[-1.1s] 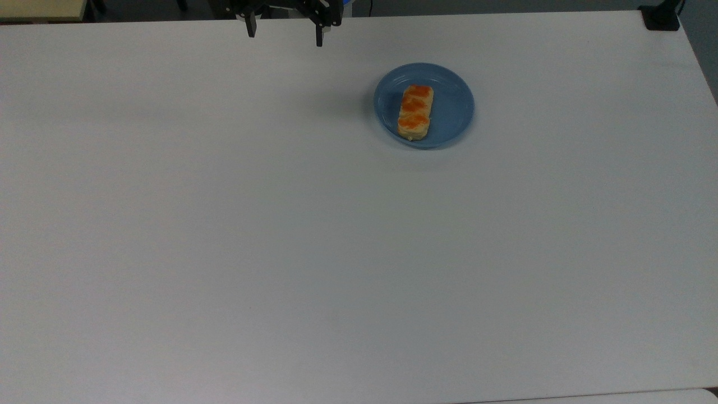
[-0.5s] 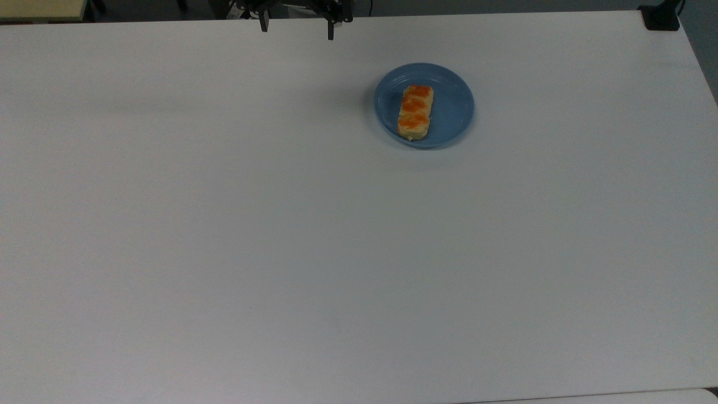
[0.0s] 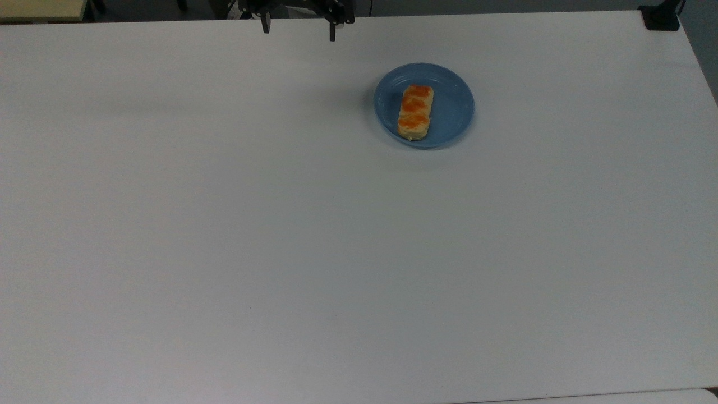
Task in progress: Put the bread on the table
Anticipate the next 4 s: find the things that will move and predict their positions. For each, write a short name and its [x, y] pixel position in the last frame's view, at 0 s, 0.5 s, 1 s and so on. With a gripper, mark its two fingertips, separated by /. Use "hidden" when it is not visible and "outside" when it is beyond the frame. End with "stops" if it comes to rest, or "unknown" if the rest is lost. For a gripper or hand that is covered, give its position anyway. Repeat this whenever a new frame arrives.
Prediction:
golden bread roll: [415, 112] [415, 112] [415, 112] [415, 112] [415, 110] [399, 112] [337, 150] [317, 182] [311, 189]
black robot gripper: [266, 33]/[332, 40] [307, 62]/[369, 65] [367, 92]/[420, 94] [396, 98]/[444, 103] [401, 107]/[436, 111] [389, 108]/[408, 110] [326, 143]/[347, 147] [300, 175]/[338, 178] [284, 107]/[342, 112]

